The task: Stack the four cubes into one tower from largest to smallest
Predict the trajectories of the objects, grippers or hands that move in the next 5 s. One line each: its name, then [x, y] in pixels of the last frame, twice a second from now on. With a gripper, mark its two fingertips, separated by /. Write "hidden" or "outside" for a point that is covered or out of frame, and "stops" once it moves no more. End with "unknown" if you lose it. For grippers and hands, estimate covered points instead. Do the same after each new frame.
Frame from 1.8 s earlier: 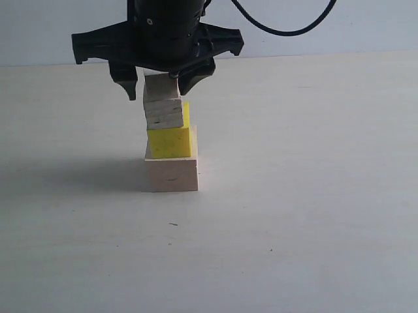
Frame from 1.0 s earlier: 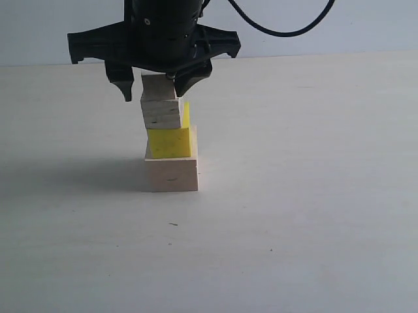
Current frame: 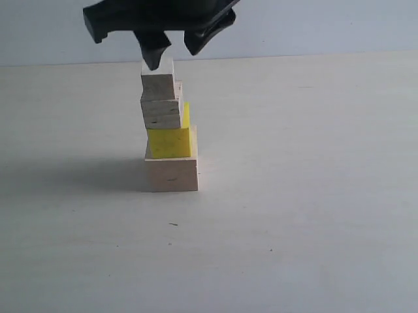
robot's left gripper: outside outside [1, 124]/[1, 124] [74, 124]/[75, 124] [111, 117]/[112, 118] [142, 124]/[142, 124] [136, 116]/[136, 117] [133, 110]/[134, 110] [138, 108]/[138, 109] [141, 109]/[141, 109] [141, 109]/[141, 109]
robot's right gripper: [148, 61]/[189, 47] [233, 74]/[233, 74] [273, 80]/[274, 80] [251, 99]/[251, 99] [232, 104]/[233, 104] [227, 98]/[227, 98] stops

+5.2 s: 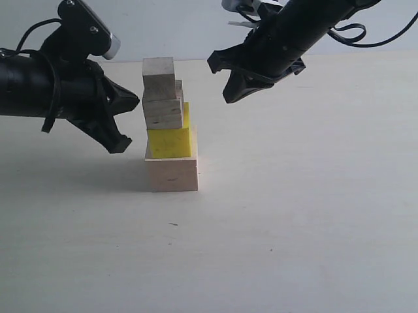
robot's left gripper: [137, 103]/[137, 103] [126, 89]/[126, 89] [125, 88]/[126, 89] [125, 88]/[126, 89] [125, 88]/[126, 89] [125, 88]/[126, 89] [125, 88]/[126, 89] [125, 88]/[126, 89] [131, 94]/[131, 94] [133, 102]/[133, 103] [133, 106]/[133, 106]
robot's right gripper: [226, 97]/[226, 97] [232, 102]/[233, 102] [206, 64]/[206, 64] [192, 71]/[192, 71] [192, 91]/[192, 91] [185, 88]/[185, 88] [184, 86]/[184, 86] [177, 88]/[177, 88] [192, 91]/[193, 91] [197, 92]/[197, 92] [198, 93]/[199, 93]

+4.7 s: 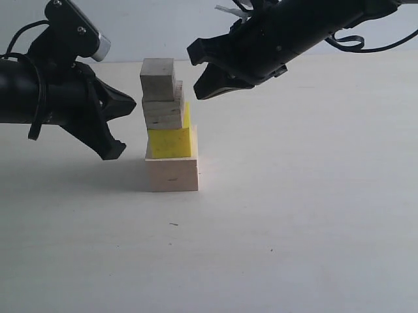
robot's left gripper: [133, 105]/[133, 106] [133, 106]/[134, 106] [137, 110]/[137, 110] [140, 113]/[140, 114] [140, 114]/[141, 114] [141, 115]/[141, 115] stops

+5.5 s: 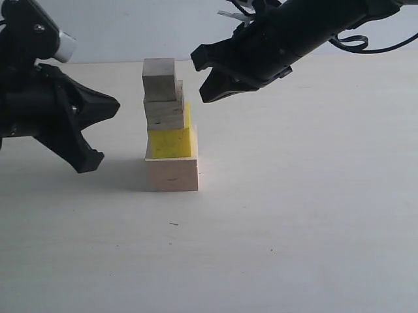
robot's left gripper: [116, 106]/[116, 106] [49, 57]/[50, 58] outside outside outside outside outside outside outside stops
robot's right gripper: [203, 95]/[203, 95] [277, 3]/[277, 3] outside outside stops

